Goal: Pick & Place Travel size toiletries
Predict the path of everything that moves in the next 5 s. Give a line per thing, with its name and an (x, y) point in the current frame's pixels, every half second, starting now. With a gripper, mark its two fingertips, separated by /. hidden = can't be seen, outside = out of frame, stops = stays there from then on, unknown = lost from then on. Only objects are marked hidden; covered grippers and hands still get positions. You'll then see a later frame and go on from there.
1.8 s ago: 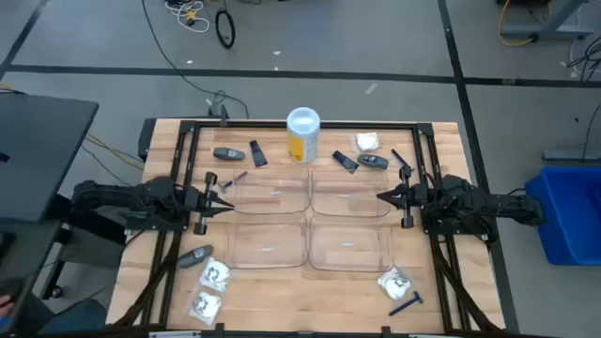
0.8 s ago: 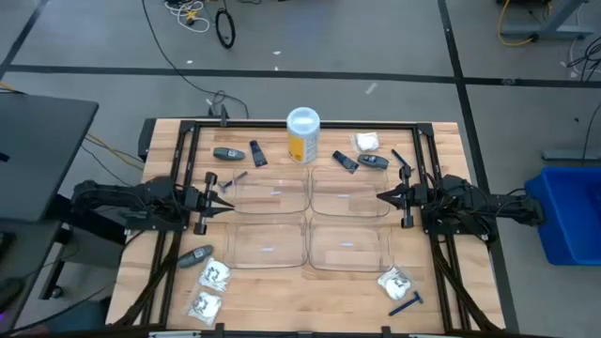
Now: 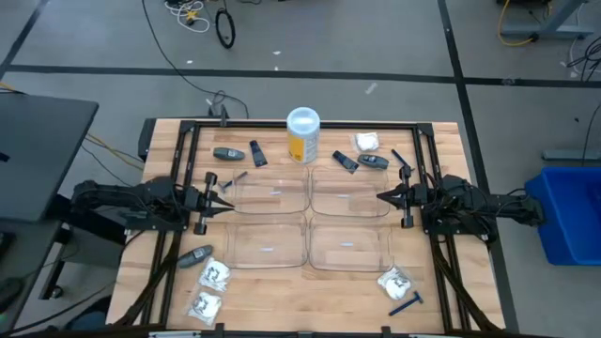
robot's left gripper: (236, 207)/(235, 210) (236, 207)/(235, 210) (236, 207)/(235, 210) (235, 207)/(235, 210) (234, 205)/(234, 208) (224, 191)/(224, 193) (216, 165)/(216, 167) (224, 148)/(225, 150) (231, 141)/(232, 143) (229, 131)/(230, 133) (228, 122)/(230, 124)

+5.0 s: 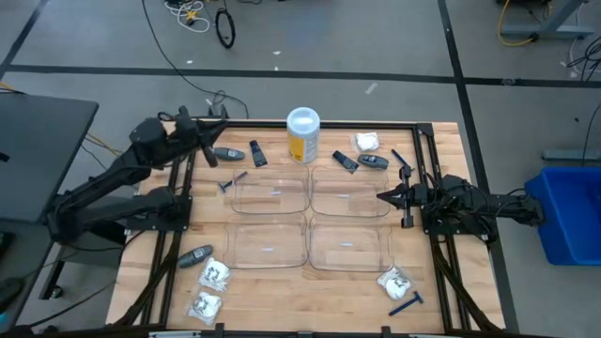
robot's left gripper: (228, 122)/(230, 124) (232, 125)/(233, 127) (227, 131)/(228, 133) (219, 128)/(220, 129) (218, 124)/(220, 126) (217, 125)/(219, 125) (217, 125)/(219, 124) (213, 128)/(215, 126) (212, 132)/(214, 130) (217, 142)/(219, 140) (217, 150)/(220, 146)

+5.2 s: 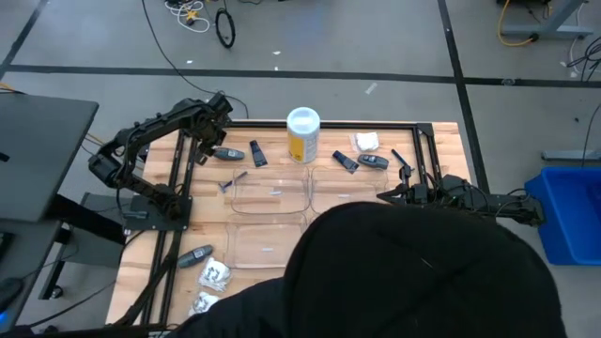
robot's left gripper: (215, 154)/(219, 147) (212, 156)/(220, 142) (214, 156)/(221, 142) (219, 156)/(225, 142) (224, 160)/(229, 145) (222, 161)/(227, 146) stops

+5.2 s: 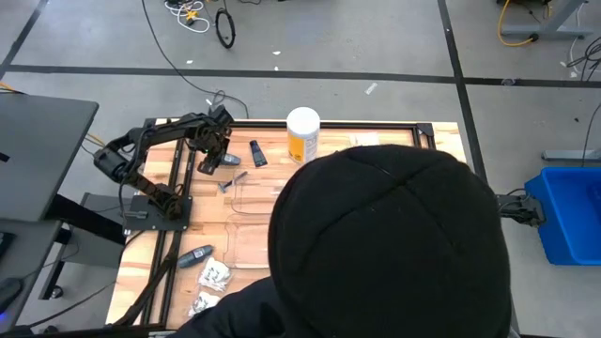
dark gray travel-size bottle: (224, 159) (224, 155) (224, 149) (229, 137) (234, 125) (241, 131) (249, 140) (255, 150) (260, 161) (263, 169) (264, 174)
robot's left gripper: (220, 165)/(225, 154) (219, 161)/(224, 150) (219, 156)/(224, 144) (221, 137)/(228, 126) (227, 125)/(236, 117) (234, 124)/(244, 119) (246, 131)/(256, 132) (258, 141)/(267, 146) (264, 153)/(272, 160) (269, 163)/(274, 175) (268, 165)/(273, 175)

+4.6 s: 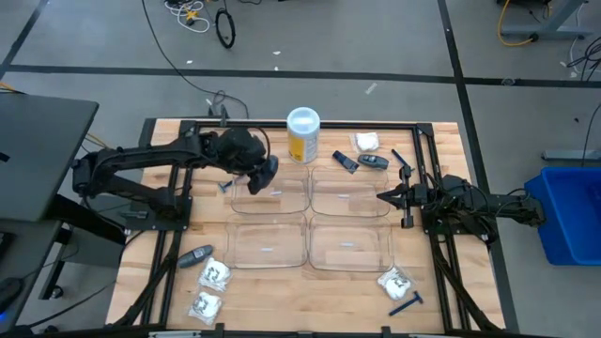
dark gray travel-size bottle: (264, 171) (264, 174) (263, 182) (262, 190) (262, 193) stops
robot's left gripper: (269, 164)/(273, 175) (269, 165)/(274, 176) (266, 174)/(270, 186) (262, 182)/(264, 194) (262, 185)/(265, 197) (262, 185)/(265, 199) (262, 184)/(265, 198) (256, 170)/(261, 185) (240, 163)/(247, 178) (227, 166)/(235, 180) (215, 172)/(223, 186)

